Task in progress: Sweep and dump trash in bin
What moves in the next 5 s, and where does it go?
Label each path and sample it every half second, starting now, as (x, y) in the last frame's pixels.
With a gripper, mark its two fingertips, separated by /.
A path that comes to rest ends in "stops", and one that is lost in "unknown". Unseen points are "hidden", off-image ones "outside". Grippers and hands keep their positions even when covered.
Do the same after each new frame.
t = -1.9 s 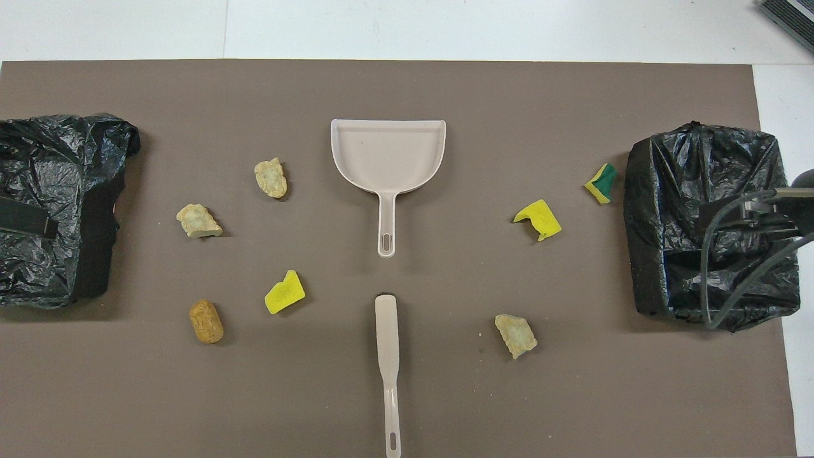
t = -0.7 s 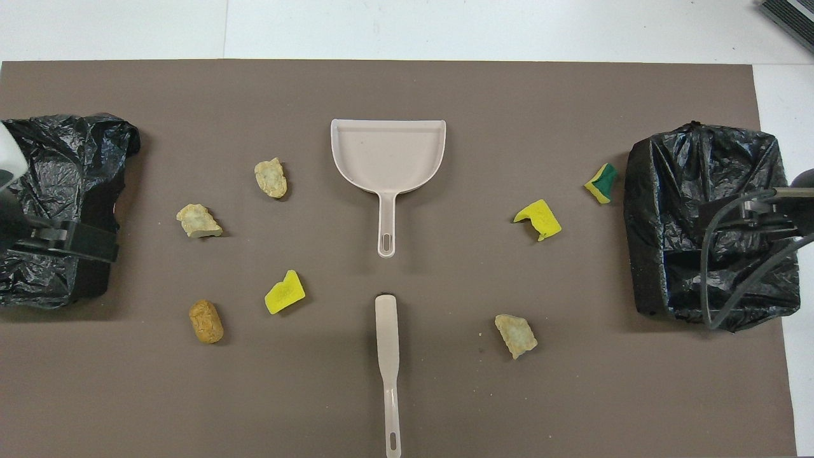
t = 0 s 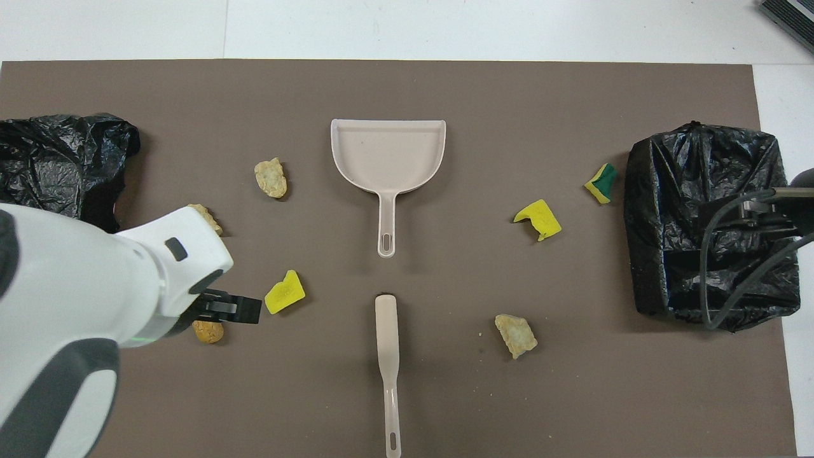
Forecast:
beige hand brush: (389, 371) (389, 371) (389, 371) (389, 371) (389, 371) (394, 374) (376, 365) (299, 331) (224, 313) (172, 332) (161, 357)
robot's left gripper: (245, 308)/(176, 300) (321, 347)/(260, 339) (383, 382)/(329, 378) (408, 405)/(358, 401) (417, 416)/(372, 414) (402, 416)/(388, 416) (382, 408)/(368, 407) (313, 371)/(298, 371) (225, 350)/(208, 351) (186, 373)/(169, 378) (189, 395)/(174, 405)
robot's right gripper: (768, 231)/(698, 226) (720, 217)/(652, 215) (661, 198)/(598, 198) (584, 194)/(527, 192) (539, 196)/(485, 192) (515, 197)/(462, 193) (498, 201)/(446, 197) (492, 204)/(440, 200) (444, 222)/(394, 218) (411, 233)/(364, 230) (411, 232)/(370, 231)

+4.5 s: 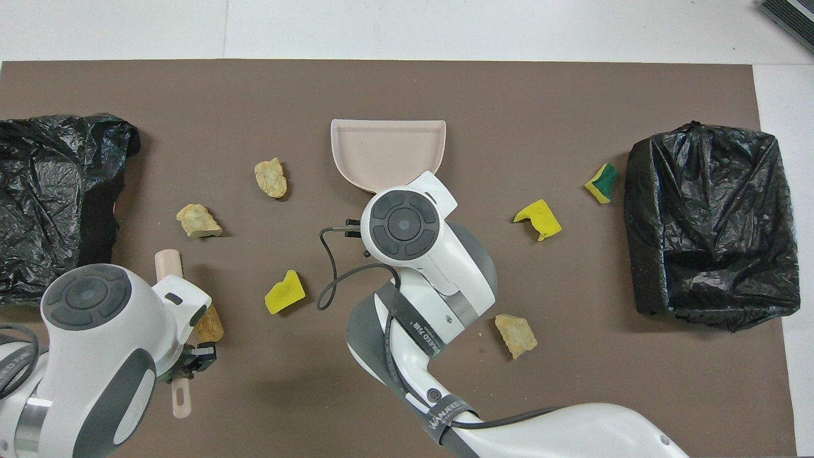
beige dustpan: (388, 170) (388, 170) (388, 170) (391, 170) (390, 166) (407, 178) (412, 199) (406, 217) stops
beige hand brush: (174, 329) (158, 359) (198, 341) (222, 313) (204, 285) (163, 251) (157, 235) (189, 240) (221, 251) (225, 233) (213, 176)
angular beige food chunk: (198, 221) (198, 221) (198, 221) (198, 221) (198, 221) (198, 221) (205, 223) (234, 232) (271, 248) (280, 257) (280, 257)
brown nugget: (206, 321) (207, 320) (220, 315) (244, 294) (251, 289) stops
robot's left gripper: (188, 370)/(171, 374) (186, 395)/(171, 404) (232, 370)/(220, 380) (251, 338)/(237, 345) (220, 323)/(204, 327) (149, 292)/(133, 293) (153, 272)/(138, 271) (180, 277)/(167, 273) (202, 292)/(191, 284) (197, 278)/(186, 268) (175, 208)/(165, 197)
robot's right gripper: (413, 233)/(366, 230) (411, 233)/(369, 231) (411, 227)/(376, 227) (402, 223)/(386, 223) (408, 220)/(393, 223) (461, 210)/(448, 221) (482, 208)/(476, 224) (473, 215)/(471, 231) stops

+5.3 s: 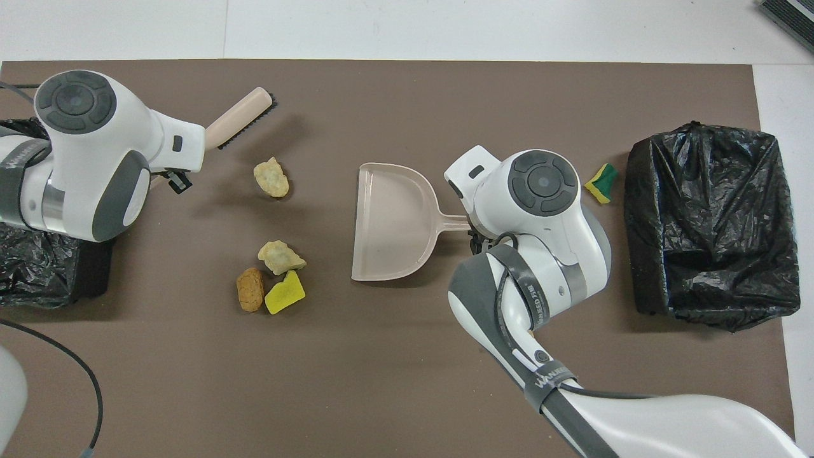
beige dustpan: (408, 221) (408, 221) (408, 221) (408, 221) (405, 231) (396, 251) (389, 261) (381, 264) (370, 267) stops
beige hand brush: (207, 141) (212, 181) (220, 225) (217, 255) (202, 279) (210, 318) (239, 332) (290, 321) (347, 312) (309, 285) (249, 244)
angular beige food chunk: (280, 257) (280, 257) (281, 263) (284, 271) (284, 271) (284, 271) (287, 269) (321, 253) (373, 230) (370, 236) (370, 238)
oval beige food chunk: (272, 178) (272, 180) (281, 213) (287, 236) stops
brown nugget: (251, 289) (251, 289) (251, 289) (251, 289) (251, 289) (251, 289) (259, 286) (305, 273) (365, 257) (357, 259) (356, 260)
yellow sponge piece: (285, 293) (285, 293) (284, 298) (284, 307) (284, 307) (284, 307) (286, 307) (323, 300) (378, 289) (359, 300) (357, 300)
robot's left gripper: (176, 170)/(166, 159) (183, 200)/(175, 190) (181, 252)/(173, 241) (190, 284)/(180, 273) (179, 313)/(162, 310) (228, 361)/(212, 366) (258, 367)/(244, 372) (315, 355)/(302, 359) (361, 353)/(347, 355) (315, 327)/(301, 327) (241, 287)/(227, 284)
robot's right gripper: (474, 214)/(473, 230) (474, 214)/(473, 230) (474, 214)/(473, 230) (474, 214)/(473, 230) (474, 214)/(473, 231) (459, 233)/(461, 248) (456, 240)/(458, 256) (447, 247)/(448, 263) (438, 250)/(439, 266) stops

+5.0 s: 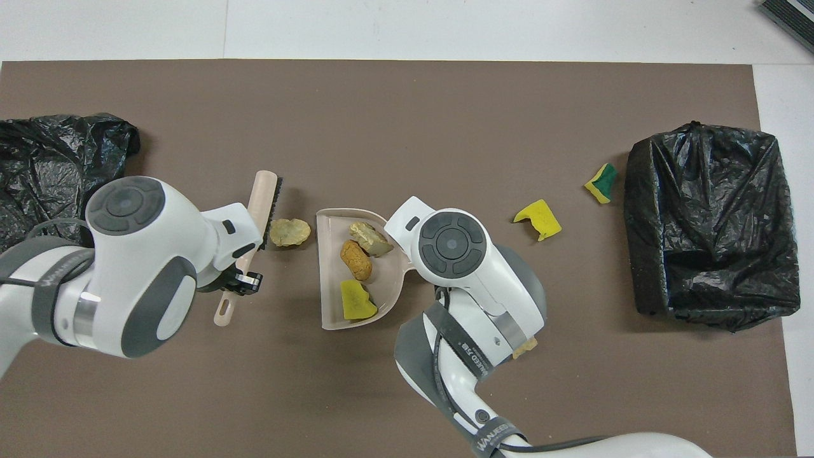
beige dustpan: (370, 267) (370, 267) (370, 267) (370, 267) (370, 267) (383, 258) (421, 235) (485, 202) (566, 171) (672, 176) (748, 202)
beige hand brush: (249, 244) (240, 253) (281, 281) (289, 289) (273, 311) (284, 363) (321, 400) (343, 415) (349, 421) (346, 420) (343, 417)
angular beige food chunk: (370, 238) (370, 238) (371, 239) (371, 239) (371, 239) (384, 231) (422, 208) (485, 176) (566, 148) (670, 154) (742, 178)
oval beige food chunk: (290, 232) (297, 236) (328, 255) (343, 264) (343, 263) (355, 254) (391, 232) (452, 199) (530, 168) (633, 173) (704, 199)
brown nugget: (356, 260) (356, 260) (371, 268) (379, 274) (379, 274) (391, 265) (430, 244) (492, 215) (571, 190) (674, 196) (749, 221)
yellow sponge piece: (357, 300) (357, 300) (358, 300) (359, 300) (359, 300) (370, 291) (406, 270) (464, 239) (539, 211) (641, 216) (717, 240)
robot's left gripper: (241, 287)/(227, 284) (216, 288)/(204, 282) (266, 324)/(255, 316) (283, 325)/(270, 319) (264, 351)/(248, 350) (289, 408)/(273, 408) (324, 451)/(309, 451) outside outside outside outside
robot's right gripper: (438, 250)/(439, 266) (438, 250)/(439, 266) (438, 250)/(439, 266) (438, 250)/(439, 266) (438, 250)/(439, 266) (446, 246)/(447, 262) (497, 222)/(497, 240) (560, 189)/(559, 208) (658, 171)/(655, 190) (774, 180)/(771, 199) outside

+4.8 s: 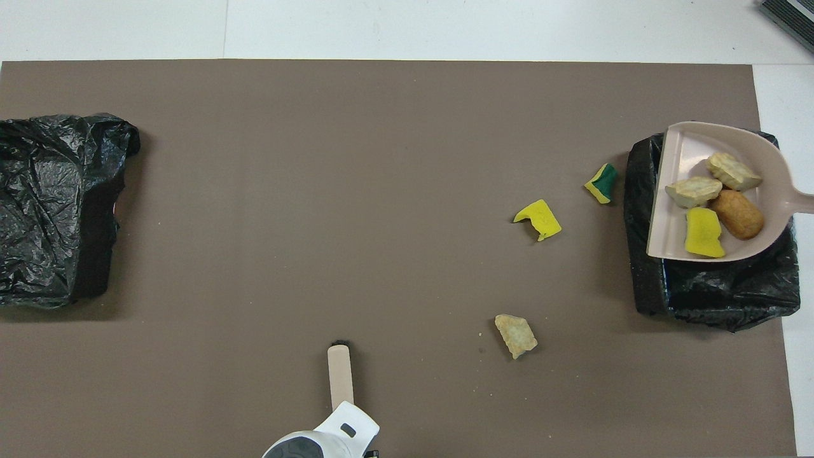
beige dustpan: (735, 193) (775, 219) (806, 224) (813, 227) (813, 222) (770, 206) (733, 178) (658, 162) (556, 156) (460, 165) (397, 187)
angular beige food chunk: (733, 170) (761, 193) (749, 200) (739, 181) (738, 178) hidden hidden (738, 178) hidden (738, 178) (738, 178)
oval beige food chunk: (694, 191) (722, 217) (714, 232) (715, 233) (723, 242) hidden (726, 249) (726, 249) hidden (726, 249) (726, 249)
brown nugget: (738, 214) (771, 236) (759, 244) (759, 244) (699, 276) (694, 279) (694, 279) (694, 279) hidden (694, 279) (694, 279)
yellow sponge piece: (703, 233) (745, 256) (736, 267) (732, 275) (718, 282) (717, 282) (717, 282) (717, 282) hidden (717, 282) (717, 282)
robot's left gripper: outside (360, 445)/(318, 448) (342, 387)/(293, 385) (305, 299)/(253, 298) (209, 228)/(148, 227) (118, 213)/(45, 211) (95, 227)/(18, 224) (78, 226)/outside (78, 226)/outside (75, 226)/outside (70, 226)/outside
robot's right gripper: outside outside outside outside outside outside outside (733, 231)/(712, 240) (599, 221)/(578, 225) (470, 228)/(453, 230) (411, 247)/(394, 248)

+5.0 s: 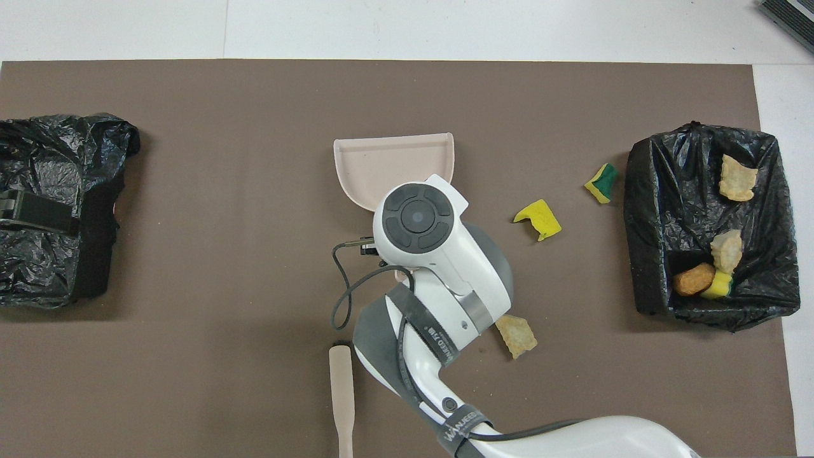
beige dustpan: (397, 187) (377, 199) stops
beige hand brush: (343, 417) (343, 417) (343, 417) (343, 417) (343, 417) (343, 417) (343, 417) (343, 417) (343, 417) (357, 420) (376, 412)
robot's left gripper: (70, 226)/outside (69, 226)/outside (70, 227)/outside (79, 228)/(1, 224) (87, 232)/(10, 227) (145, 228)/(71, 221) (248, 229)/(183, 223) (326, 242)/(269, 238) (378, 239)/(328, 240) (390, 234)/(343, 237) (402, 238)/(356, 240)
robot's right gripper: (411, 247)/(394, 248) (394, 257)/(369, 259) (406, 271)/(355, 275) (385, 335)/(332, 339) (375, 408)/(324, 412) (383, 450)/(333, 457) outside outside outside outside (395, 450)/(380, 450)

